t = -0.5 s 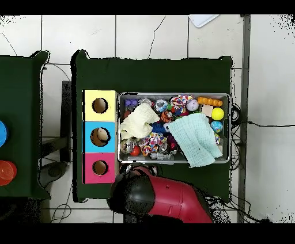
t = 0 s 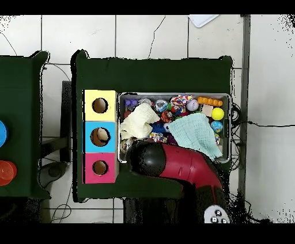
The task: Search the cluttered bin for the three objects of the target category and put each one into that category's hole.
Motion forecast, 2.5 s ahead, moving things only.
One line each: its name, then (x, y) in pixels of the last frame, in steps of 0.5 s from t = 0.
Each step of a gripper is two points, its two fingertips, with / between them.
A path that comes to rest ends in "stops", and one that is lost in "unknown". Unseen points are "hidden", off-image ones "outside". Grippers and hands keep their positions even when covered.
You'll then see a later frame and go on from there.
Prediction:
gripper: (145, 141)/(156, 142) (150, 118)/(160, 118) (155, 99)/(164, 99) (153, 87)/(162, 88) (143, 82)/(152, 82) (151, 77)/(160, 76)

